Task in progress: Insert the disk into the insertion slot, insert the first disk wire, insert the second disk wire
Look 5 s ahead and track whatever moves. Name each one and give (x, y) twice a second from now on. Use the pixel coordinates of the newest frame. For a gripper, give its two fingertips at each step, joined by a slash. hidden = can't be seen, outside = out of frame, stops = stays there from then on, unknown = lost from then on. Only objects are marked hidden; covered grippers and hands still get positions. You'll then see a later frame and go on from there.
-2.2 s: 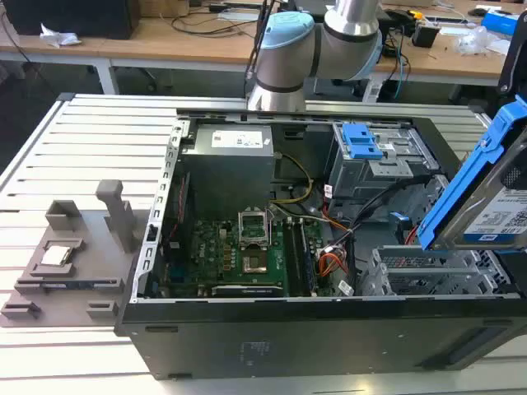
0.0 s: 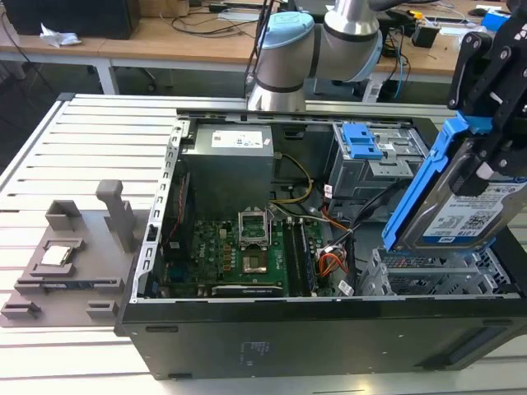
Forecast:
hard disk in blue caddy: (464, 188) (463, 192) (462, 195) (461, 198) (459, 201) (457, 205) (454, 210) (452, 214) (449, 217) (447, 221) (445, 223)
gripper: (452, 169)/(466, 190) (445, 171)/(459, 192) (442, 175)/(455, 196) (444, 178)/(458, 198) (445, 182)/(458, 202) (442, 188)/(454, 209) (439, 193)/(451, 214) (437, 196)/(449, 217) (435, 200)/(446, 220) (432, 205)/(443, 225) (429, 209)/(440, 229)

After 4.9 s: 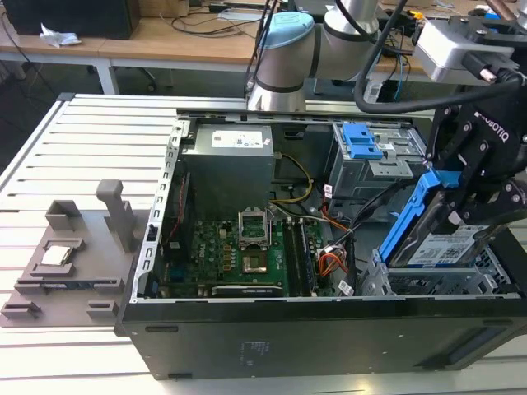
hard disk in blue caddy: (445, 223) (444, 224) (443, 226) (432, 246) (418, 272) stops
gripper: (430, 207)/(441, 227) (428, 211)/(439, 231) (427, 212)/(438, 232) (426, 209)/(440, 235) (425, 207)/(441, 237) (427, 213)/(437, 232) (432, 222)/(432, 223) (432, 222)/(432, 223) (431, 223)/(431, 224) (428, 228)/(428, 229) (426, 232)/(426, 232)

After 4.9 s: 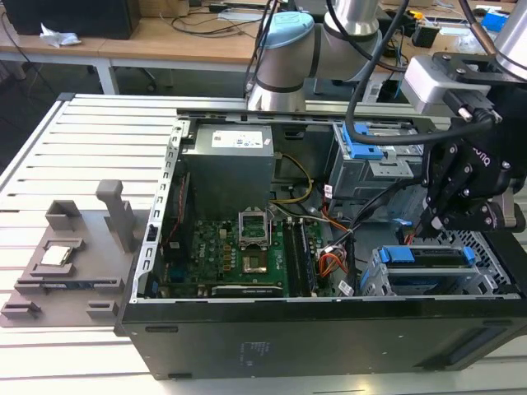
gripper: (426, 231)/(426, 231) (424, 235)/(424, 235) (422, 237)/(422, 238) (422, 239)/(422, 240) (430, 241)/(430, 241) (434, 243)/(434, 244) (436, 245)/(436, 245) (436, 245)/(436, 245) (435, 243)/(437, 248) (431, 236)/(439, 250) (429, 231)/(437, 246)

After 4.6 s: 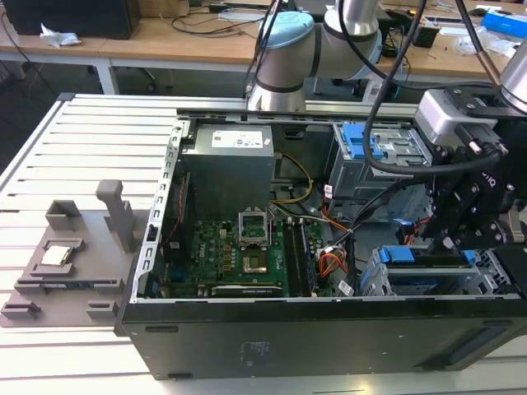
gripper: (431, 235)/(438, 249) (429, 231)/(436, 245) (432, 225)/(439, 239) (432, 221)/(440, 235) (429, 214)/(437, 227) (428, 212)/(437, 225) (429, 212)/(439, 225) (438, 213)/(449, 225) (447, 211)/(457, 223) (454, 210)/(465, 222) (459, 211)/(470, 223)

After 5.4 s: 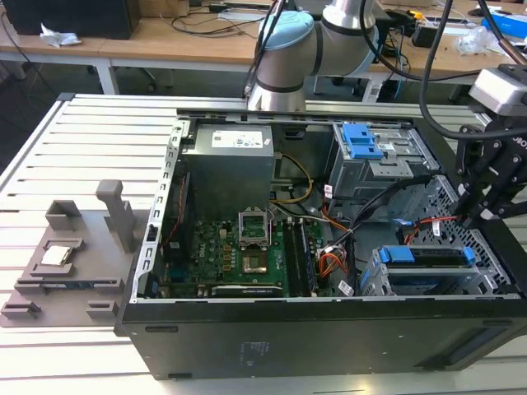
red and orange disk power wire: (431, 222) (431, 222) (431, 222) (432, 221) (432, 219) (429, 218) (423, 217) (420, 217) (420, 217) (420, 220) (421, 224)
gripper: (461, 213)/(472, 225) (463, 215)/(470, 222) (465, 217)/(469, 221) (467, 213)/(471, 218) (467, 213)/(470, 217) (460, 213)/(464, 217) (449, 213)/(453, 218) (448, 213)/(451, 217) (447, 213)/(450, 217) (446, 212)/(449, 216) (448, 217)/(451, 221)

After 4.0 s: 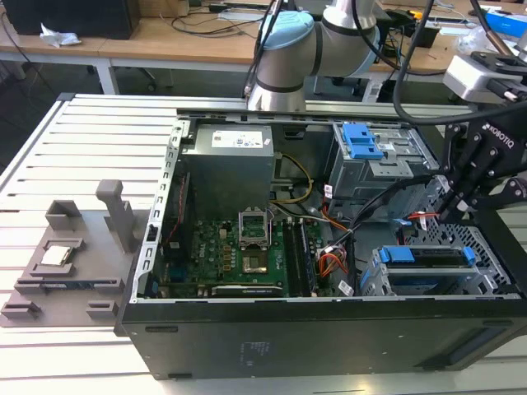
red and orange disk power wire: (420, 217) (420, 220) (421, 224) (421, 227) (422, 230) stops
gripper: (447, 213)/(450, 217) (446, 212)/(449, 216) (448, 217)/(451, 221) (454, 230)/(457, 235) (449, 237)/(452, 242) (446, 240)/(449, 245) (445, 242)/(448, 247) (443, 244)/(446, 249) (443, 245)/(445, 250) (444, 243)/(446, 248) (448, 238)/(451, 243)

